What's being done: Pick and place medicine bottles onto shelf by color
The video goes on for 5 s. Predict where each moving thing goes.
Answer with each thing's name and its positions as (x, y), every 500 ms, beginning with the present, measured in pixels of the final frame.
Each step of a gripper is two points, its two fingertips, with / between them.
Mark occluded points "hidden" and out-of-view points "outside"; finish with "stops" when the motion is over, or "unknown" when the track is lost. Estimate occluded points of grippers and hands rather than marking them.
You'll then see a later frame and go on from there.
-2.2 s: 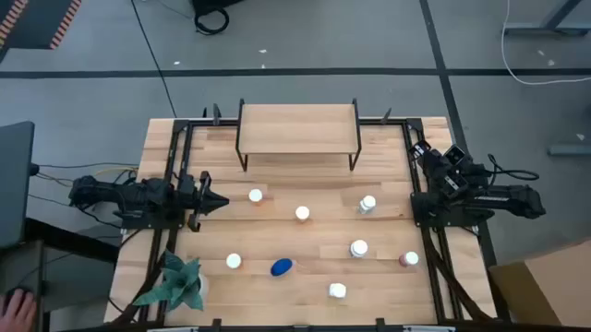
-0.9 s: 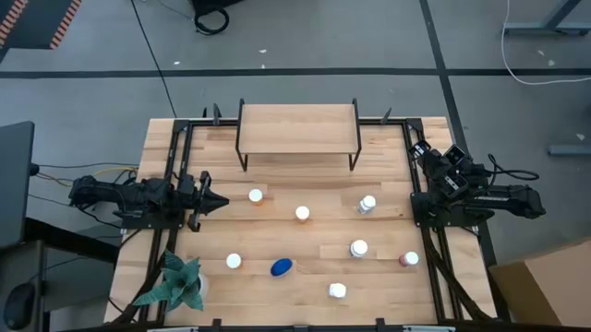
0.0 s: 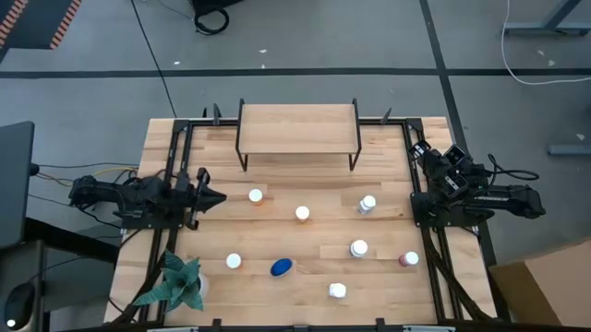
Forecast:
robot's left gripper: (227, 196)/(226, 198) (225, 177)/(225, 180) (216, 144)/(216, 145) (204, 126)/(204, 128) (220, 143)/(220, 147) (222, 139)/(228, 156) (221, 130)/(231, 145) (224, 136)/(234, 149) (225, 139)/(234, 152) stops
robot's right gripper: (425, 151)/(424, 150) (424, 151)/(423, 150) (397, 135)/(396, 134) (345, 141)/(346, 141) (321, 115)/(321, 114) (313, 130)/(314, 129) (350, 180)/(359, 169) (361, 202)/(370, 188) (363, 206)/(376, 195) stops

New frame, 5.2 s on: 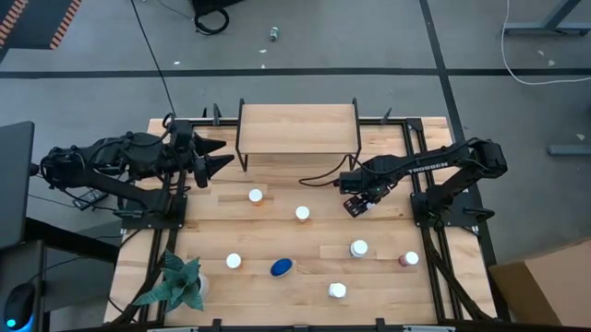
white medicine bottle with label: (367, 205) (366, 208) (362, 205) (343, 178) (330, 142) (344, 109) (347, 98) (343, 101) (340, 104) stops
robot's right gripper: (360, 207)/(373, 198) (362, 207)/(370, 201) (360, 209)/(368, 203) (347, 173)/(356, 168) (324, 137)/(332, 131) (343, 99)/(352, 94) (342, 101)/(351, 95) (340, 105)/(349, 99) stops

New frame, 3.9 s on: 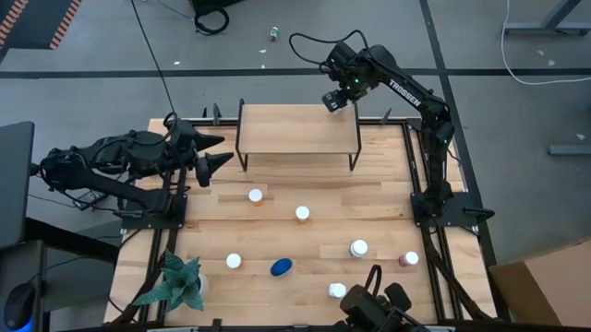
robot's left gripper: (225, 139)/(234, 153) (225, 139)/(234, 153) (225, 139)/(234, 153) (225, 139)/(234, 154) (225, 139)/(234, 154) (225, 139)/(234, 154) (220, 148)/(230, 161) (218, 163)/(228, 178) (242, 174)/(253, 189) (256, 179)/(262, 193) (255, 188)/(262, 202)
robot's right gripper: (338, 104)/(347, 99) (339, 106)/(348, 101) (338, 106)/(348, 101) (337, 106)/(348, 100) (338, 103)/(350, 98) (335, 108)/(347, 101) (323, 119)/(336, 113) (304, 166)/(318, 159) (312, 202)/(324, 191) (322, 207)/(335, 195) (333, 190)/(346, 179)

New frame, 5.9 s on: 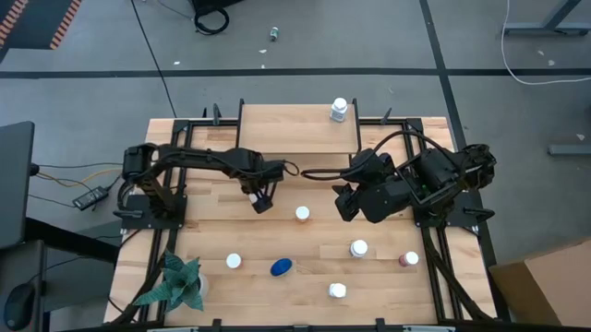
orange pill bottle with white cap: (256, 197) (256, 197) (256, 197) (256, 197) hidden hidden hidden hidden (254, 120) stops
robot's left gripper: (251, 186)/(262, 205) (255, 190)/(264, 210) (256, 189)/(263, 207) (256, 191)/(262, 204) (251, 194)/(256, 206) (261, 187)/(265, 199) (264, 144)/(268, 156) (247, 118)/(251, 130) (246, 112)/(250, 124) (245, 105)/(257, 113) (250, 110)/(264, 119)

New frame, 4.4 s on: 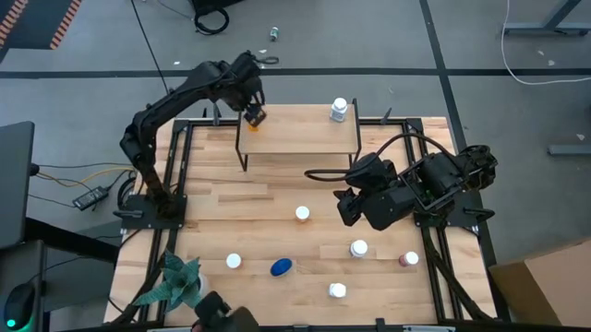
orange pill bottle with white cap: (253, 121) (254, 120) (255, 120) (263, 119) (279, 118) (293, 120) (296, 120) (297, 121) (290, 157) (264, 219) (234, 242)
robot's left gripper: (246, 103)/(257, 113) (250, 109)/(264, 119) (250, 114)/(263, 123) (256, 117)/(264, 124) (278, 115)/(281, 121) (292, 117)/(293, 126) (290, 112)/(292, 121) (295, 112)/(298, 121) (298, 116)/(300, 124) (280, 132)/(283, 140) (249, 125)/(252, 136)
robot's right gripper: (334, 193)/(346, 182) (334, 195)/(346, 184) (334, 193)/(346, 183) (332, 183)/(345, 173) (337, 140)/(351, 135) (320, 113)/(331, 111) (308, 112)/(321, 108) (302, 112)/(314, 109) (302, 114)/(314, 111) (310, 131)/(323, 126) (313, 158)/(328, 148)

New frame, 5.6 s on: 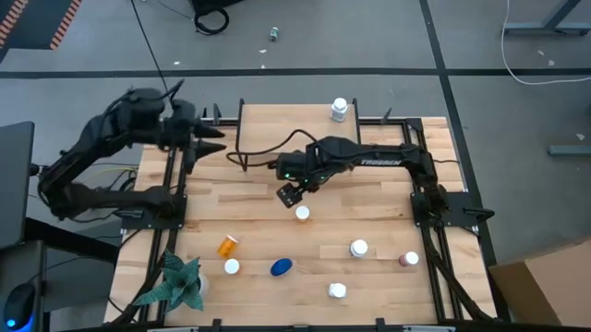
robot's left gripper: (225, 136)/(226, 147) (216, 147)/(216, 157) (217, 151)/(215, 161) (216, 154)/(215, 164) stops
robot's right gripper: (291, 196)/(307, 185) (294, 202)/(309, 191) (301, 219)/(315, 207) (297, 219)/(314, 206) (292, 214)/(310, 203) (293, 217)/(311, 207) (295, 217)/(310, 209) (295, 218)/(309, 209) (302, 222)/(315, 214) stops

